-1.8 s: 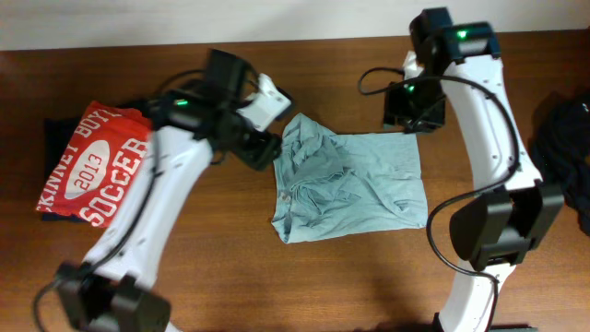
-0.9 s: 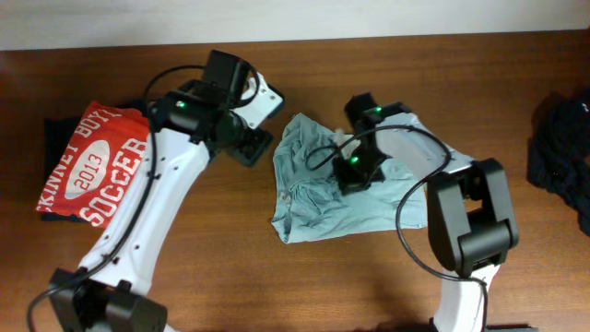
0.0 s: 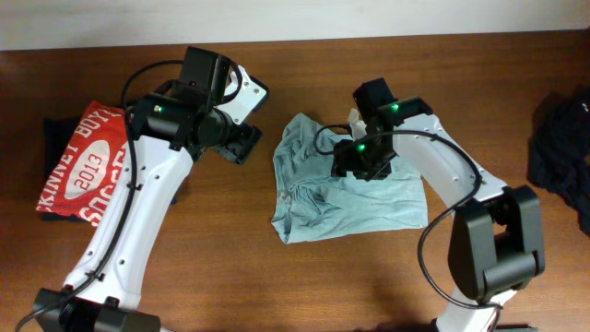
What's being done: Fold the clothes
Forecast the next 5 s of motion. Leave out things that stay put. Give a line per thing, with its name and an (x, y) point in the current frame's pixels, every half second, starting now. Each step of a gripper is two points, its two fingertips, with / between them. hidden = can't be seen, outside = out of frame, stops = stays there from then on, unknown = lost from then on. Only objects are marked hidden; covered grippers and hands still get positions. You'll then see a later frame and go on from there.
robot's left gripper: (223, 123)/(251, 143) (222, 123)/(251, 143) (222, 125)/(250, 144) (222, 125)/(250, 144) (222, 124)/(250, 144) (221, 124)/(250, 144) (220, 122)/(249, 141) (213, 115)/(245, 134) stops
robot's right gripper: (332, 174)/(356, 176) (320, 170)/(339, 173) (325, 174)/(346, 178) (324, 166)/(325, 166) (303, 139)/(303, 139) (277, 132)/(301, 136) (331, 171)/(354, 171) (319, 192)/(340, 179) (306, 211)/(321, 196) (313, 211)/(324, 200) (319, 206)/(322, 203)

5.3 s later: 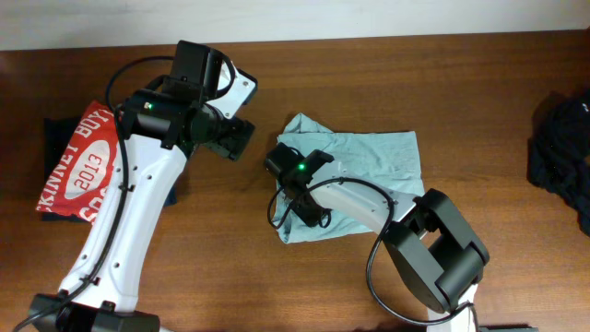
robot's left gripper: (207, 118)/(242, 138) (176, 96)/(218, 112) (175, 96)/(217, 111) (175, 96)/(217, 111) (184, 96)/(228, 112) (267, 141)/(267, 141) (289, 159)/(289, 159) (276, 161)/(276, 161) (257, 143)/(258, 144) (232, 132)/(238, 134) (287, 221)/(287, 221)
robot's right gripper: (323, 207)/(323, 207) (299, 217)/(299, 217) (289, 219)/(289, 218) (279, 224)/(285, 216) (305, 187)/(323, 178) (400, 179)/(400, 179) (395, 215)/(396, 215) (413, 232)/(414, 233) (417, 208)/(418, 208) (408, 165)/(412, 167) (395, 170)/(395, 170)

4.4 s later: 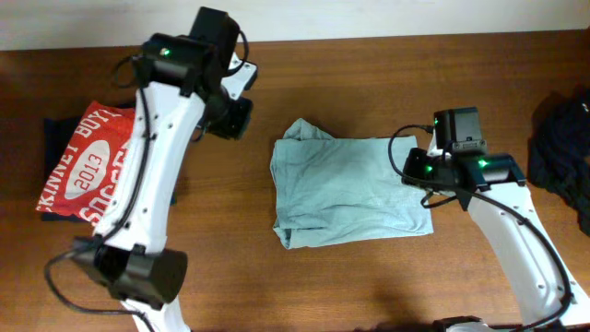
robot's left gripper: (227, 130)/(233, 132) (285, 216)/(285, 216) (288, 237)/(288, 237) (287, 243)/(287, 243) (285, 245)/(285, 245) (286, 156)/(293, 160) (292, 164)/(293, 164) (289, 161)/(291, 163) (270, 157)/(273, 158) (231, 97)/(244, 103) (164, 89)/(186, 93)
robot's right gripper: (411, 169)/(414, 170) (395, 171)/(395, 171) (395, 161)/(395, 161) (405, 148)/(406, 148) (422, 141)/(422, 142) (412, 151)/(415, 151) (366, 200)/(367, 200) (371, 219)/(372, 219) (380, 223)/(381, 223) (391, 153)/(418, 158) (426, 170)/(447, 185)

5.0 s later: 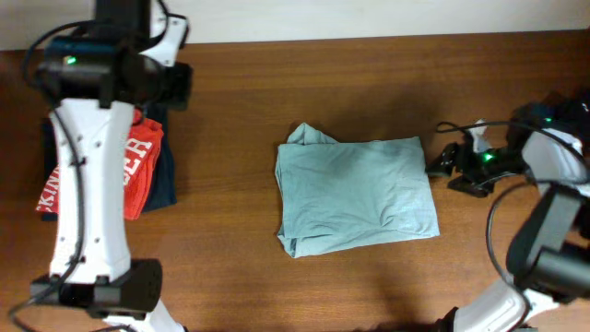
light blue shirt: (353, 193) (353, 193) (359, 193) (389, 190) (412, 187) (397, 189) stops
robot's left gripper: (164, 89)/(186, 93) (117, 102)/(175, 106) (117, 100)/(175, 104) (117, 97)/(174, 100) stops
robot's right gripper: (426, 170)/(447, 185) (413, 178)/(430, 188) (405, 186)/(408, 187) (453, 164)/(453, 164) (435, 154)/(436, 154) (406, 158)/(406, 158) (399, 173)/(399, 173) (385, 169)/(395, 166) (365, 172)/(380, 167) (413, 171)/(435, 176) (399, 186)/(419, 194)

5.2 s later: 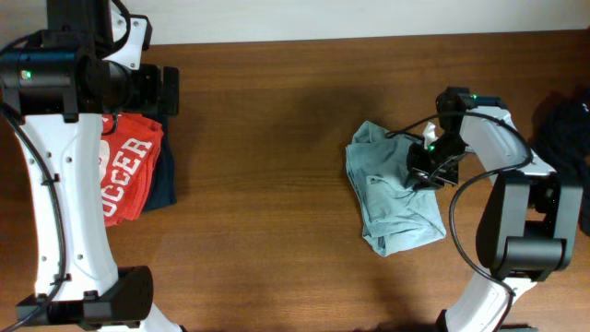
robot's left gripper: (116, 93)/(174, 96) (116, 92)/(174, 95) (116, 92)/(174, 95) (116, 91)/(174, 94) (116, 91)/(174, 94) (116, 91)/(174, 94) (116, 91)/(174, 94) (116, 90)/(174, 93) (116, 89)/(174, 93) (116, 89)/(174, 92) (193, 78)/(235, 96)
robot's right gripper: (406, 185)/(413, 188) (399, 155)/(400, 155) (369, 137)/(391, 141) (414, 150)/(446, 155) (383, 201)/(412, 206) (379, 202)/(405, 209) (384, 207)/(387, 208) (392, 210)/(392, 210) (368, 218)/(368, 218) (356, 224)/(366, 223) (410, 175)/(424, 181)

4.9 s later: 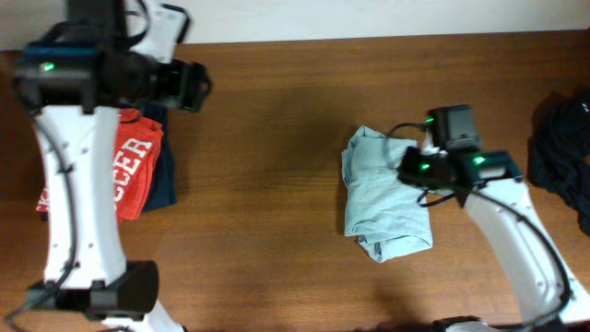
light blue shirt: (385, 194) (385, 194) (385, 194) (385, 194) (384, 195) (377, 198) (360, 187) stops
robot's left gripper: (169, 77)/(211, 89) (290, 99)/(309, 118) (346, 129)/(358, 147) (355, 145)/(358, 150) (354, 149)/(354, 149) (335, 143)/(337, 145) (294, 112)/(310, 123) (284, 125)/(286, 126) (312, 160)/(318, 163) (329, 203)/(336, 207) (322, 208)/(328, 209)
robot's right gripper: (404, 170)/(413, 174) (408, 207)/(420, 212) (409, 219)/(420, 224) (412, 216)/(421, 221) (416, 225)/(416, 225) (426, 242)/(428, 243) (407, 188)/(421, 194) (391, 145)/(399, 148) (382, 141)/(391, 146) (363, 149)/(368, 151) (365, 155)/(368, 157)

